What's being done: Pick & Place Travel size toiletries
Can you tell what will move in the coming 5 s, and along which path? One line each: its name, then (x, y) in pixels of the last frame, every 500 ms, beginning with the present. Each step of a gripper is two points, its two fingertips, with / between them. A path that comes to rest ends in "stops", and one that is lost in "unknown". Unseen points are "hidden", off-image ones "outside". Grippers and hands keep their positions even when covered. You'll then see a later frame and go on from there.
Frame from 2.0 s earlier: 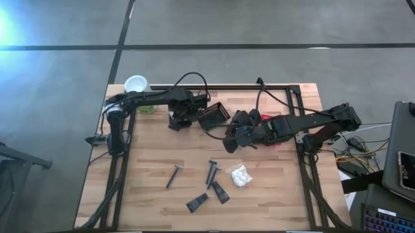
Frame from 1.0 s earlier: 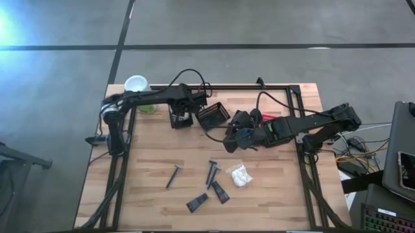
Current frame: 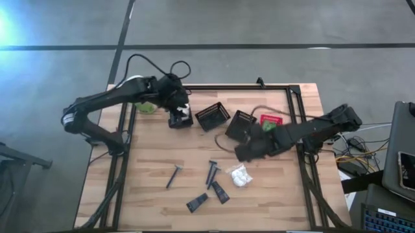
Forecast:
white plastic packet: (240, 175) (240, 175) (240, 175) (238, 176) (237, 177) (236, 177) (230, 176) (224, 165) (218, 154) (217, 152) (217, 151)
robot's left gripper: (185, 107)/(186, 115) (180, 137)/(181, 144) (181, 153)/(181, 160) (182, 153)/(183, 159) (182, 151)/(183, 158) (183, 151)/(183, 157) (183, 151)/(183, 158) (195, 151)/(194, 156) (200, 141)/(200, 146) (205, 141)/(205, 146) (213, 143)/(213, 149)
robot's right gripper: (248, 146)/(248, 146) (249, 169)/(251, 168) (242, 174)/(252, 170) (235, 180)/(244, 174) (236, 179)/(241, 176) (237, 177)/(238, 176) (229, 176)/(230, 175) (222, 156)/(223, 154) (220, 152)/(221, 150) stops

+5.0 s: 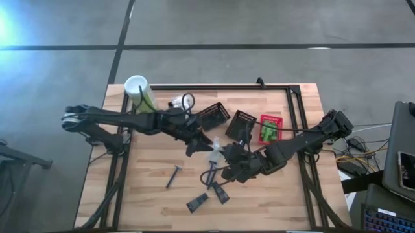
white plastic packet: (217, 151) (220, 144) (224, 138) (231, 117) (231, 112) (232, 110) (233, 108) (234, 105) (235, 101) (236, 96) (236, 95)
robot's left gripper: (213, 143)/(213, 149) (210, 143)/(210, 149) (202, 139)/(203, 142) (209, 116)/(208, 113) (210, 107)/(210, 101) (220, 110)/(221, 103) (223, 120)/(225, 114) (221, 114)/(223, 107) (218, 101)/(220, 95) stops
robot's right gripper: (220, 150)/(221, 148) (220, 150)/(221, 148) (227, 137)/(228, 136) (234, 116)/(235, 114) (234, 112)/(234, 111) (234, 111)/(234, 110) (235, 112)/(235, 111) (235, 106)/(235, 105) (236, 101)/(236, 100) (238, 96)/(238, 94) (238, 95)/(238, 93)

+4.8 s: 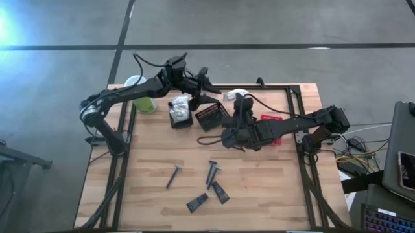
robot's left gripper: (218, 100)/(221, 92) (219, 99)/(222, 90) (219, 99)/(222, 89) (221, 94)/(222, 85) (224, 102)/(226, 93) (224, 101)/(226, 92) (225, 106)/(227, 96) stops

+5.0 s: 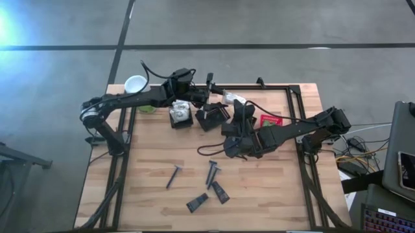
white plastic packet: (235, 99) (235, 99) (235, 99) (234, 99) (234, 100) (234, 99) (233, 99) (234, 99) (235, 100) (234, 98) (232, 91)
robot's left gripper: (228, 105)/(229, 95) (228, 105)/(229, 95) (228, 105)/(229, 95) (227, 106)/(228, 96) (227, 106)/(228, 96) (227, 104)/(228, 95) (227, 106)/(228, 96) (227, 103)/(228, 99) (228, 101)/(228, 100) (227, 98)/(227, 98) (227, 90)/(227, 90)
robot's right gripper: (235, 101)/(236, 100) (235, 101)/(236, 100) (235, 101)/(236, 100) (235, 101)/(236, 100) (235, 102)/(236, 101) (235, 103)/(236, 101) (235, 102)/(236, 100) (235, 102)/(236, 100) (235, 102)/(236, 100) (234, 109)/(235, 103) (232, 122)/(236, 114)

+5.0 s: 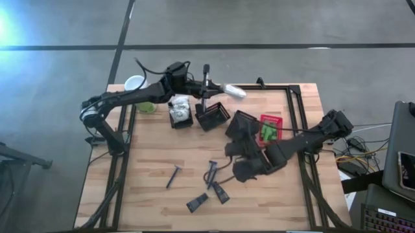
white plastic packet: (232, 91) (223, 90) (213, 89) (210, 88) (210, 87) (205, 90) (198, 97) (195, 105) (194, 111) (195, 112) (195, 115)
robot's left gripper: (227, 90)/(227, 90) (221, 83)/(221, 83) (209, 81)/(209, 81) (205, 80)/(205, 80) (204, 78)/(204, 78) (201, 80)/(201, 80) (191, 88)/(191, 88) (189, 97)/(189, 97) (189, 105)/(189, 105) (190, 106)/(190, 106) (191, 109)/(191, 109)
robot's right gripper: (232, 122)/(236, 114) (232, 139)/(244, 128) (241, 135)/(251, 125) (263, 124)/(272, 117) (249, 141)/(248, 133) (253, 135)/(253, 129) (254, 142)/(257, 135) stops

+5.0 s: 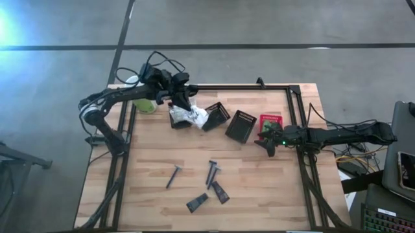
white plastic packet: (195, 115) (196, 116) (197, 117) (199, 118) (201, 118) (190, 117) (184, 113) (181, 111) (182, 114) stops
robot's left gripper: (191, 109)/(191, 109) (191, 110)/(190, 110) (191, 114)/(191, 114) (203, 105)/(203, 105) (196, 117)/(196, 117) (188, 115)/(188, 115) (183, 113)/(183, 113) (177, 117)/(177, 117) (179, 118)/(179, 118) (183, 119)/(183, 119) (185, 117)/(185, 117)

